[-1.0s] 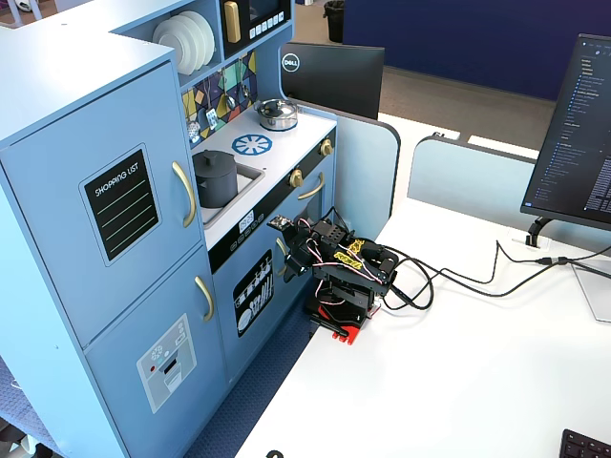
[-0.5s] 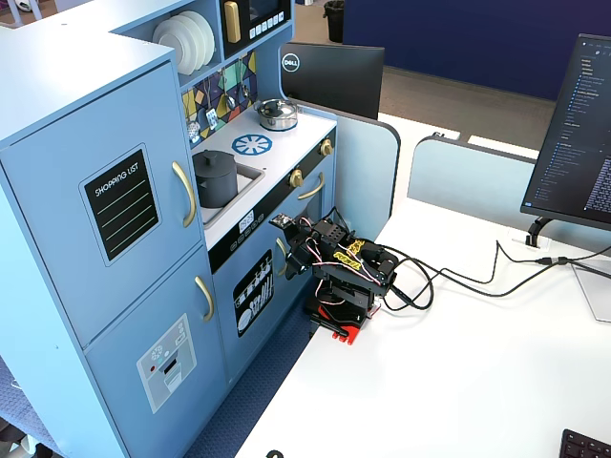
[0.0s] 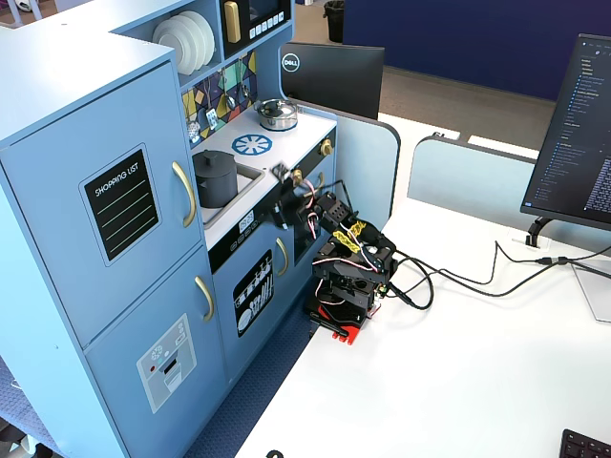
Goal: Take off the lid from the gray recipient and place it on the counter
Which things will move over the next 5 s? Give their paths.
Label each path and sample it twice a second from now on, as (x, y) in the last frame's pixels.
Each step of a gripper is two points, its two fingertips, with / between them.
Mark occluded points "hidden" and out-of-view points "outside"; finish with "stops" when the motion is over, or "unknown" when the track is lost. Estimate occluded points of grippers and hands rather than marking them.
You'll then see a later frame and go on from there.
gray pot lid: (212, 163) (212, 163) (212, 163) (212, 163) (218, 161) (246, 150) (274, 140) (277, 142) (273, 147) (270, 152) (270, 152)
black robot gripper: (262, 220)/(266, 217) (227, 162)/(239, 154) (217, 163)/(227, 154) (207, 163)/(215, 154) (205, 161)/(212, 152) (236, 148)/(243, 142) (268, 135)/(274, 133) (267, 136)/(279, 133) (259, 140)/(277, 135) (255, 140)/(280, 135) (268, 188)/(278, 182)

